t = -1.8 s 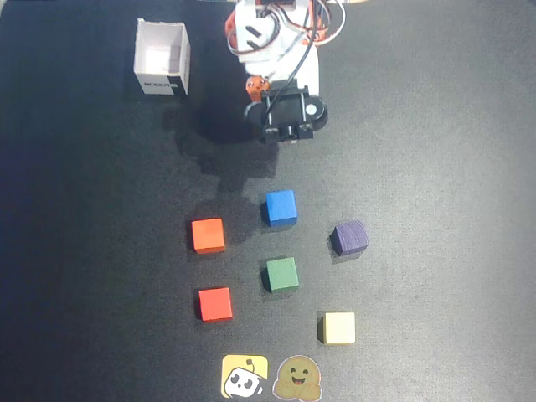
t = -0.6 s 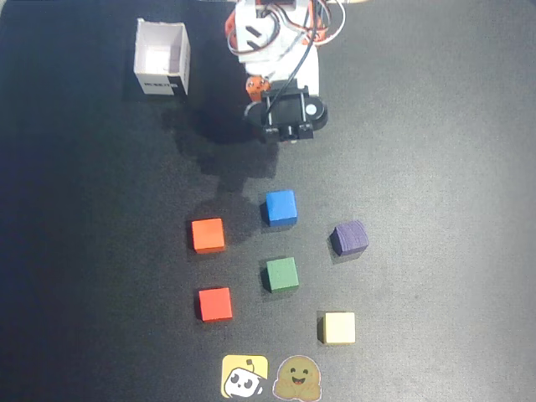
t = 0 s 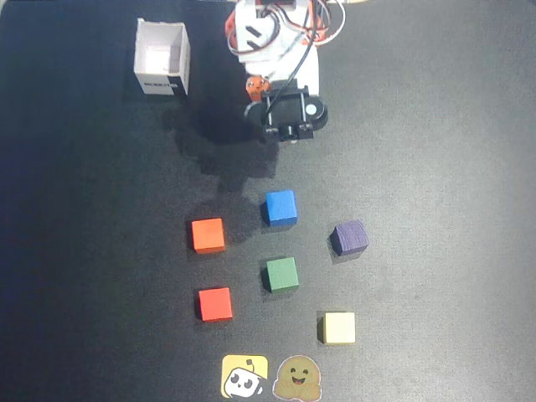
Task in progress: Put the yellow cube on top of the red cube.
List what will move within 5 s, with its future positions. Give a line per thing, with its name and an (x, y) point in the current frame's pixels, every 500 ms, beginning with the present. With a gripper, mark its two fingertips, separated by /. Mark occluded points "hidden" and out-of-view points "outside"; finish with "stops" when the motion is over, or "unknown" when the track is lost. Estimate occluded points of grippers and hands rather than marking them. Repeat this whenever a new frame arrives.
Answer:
gripper: (281, 149)/(281, 148) (281, 149)/(281, 148) (281, 149)/(281, 148) (281, 149)/(281, 148) (281, 149)/(281, 149) (280, 154)/(280, 148) (283, 183)/(284, 165) (249, 260)/(251, 236) (242, 315)/(241, 290) (231, 320)/(229, 295) (230, 316)/(228, 290)

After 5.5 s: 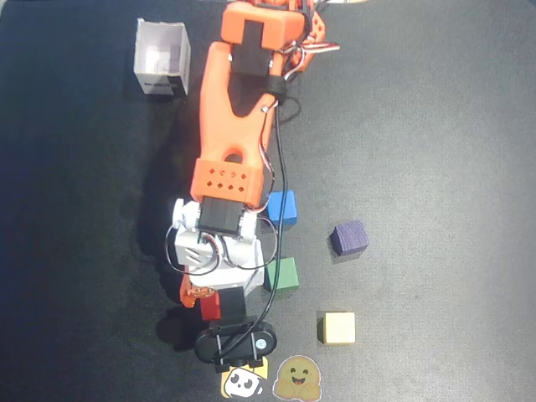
yellow cube: (339, 327) (339, 327) (339, 327) (339, 327) (338, 326) (335, 319) (298, 296) (236, 276) (212, 277) (213, 286) (212, 291)
gripper: (225, 318)/(224, 290) (278, 321)/(277, 293) (351, 334)/(351, 306) (359, 341)/(358, 313) (357, 342)/(357, 320) (356, 341)/(357, 325) (315, 318)/(316, 301) (232, 293)/(234, 276) (215, 289)/(218, 272) (216, 302)/(219, 285) (216, 312)/(220, 295)

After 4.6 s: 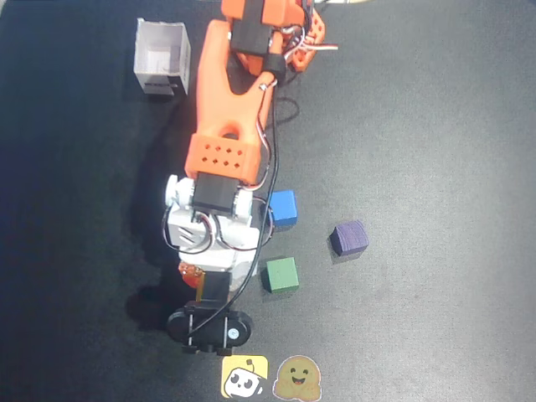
yellow cube: (213, 288) (212, 292) (211, 295) (210, 299) (211, 300) stops
gripper: (217, 304)/(221, 287) (215, 314)/(219, 297) (216, 317)/(219, 300) (216, 318)/(220, 301) (219, 318)/(224, 299) (219, 318)/(225, 296) (223, 316)/(229, 293) (225, 299)/(229, 277) (247, 241)/(247, 241) (266, 214)/(266, 214) (273, 166)/(273, 166)

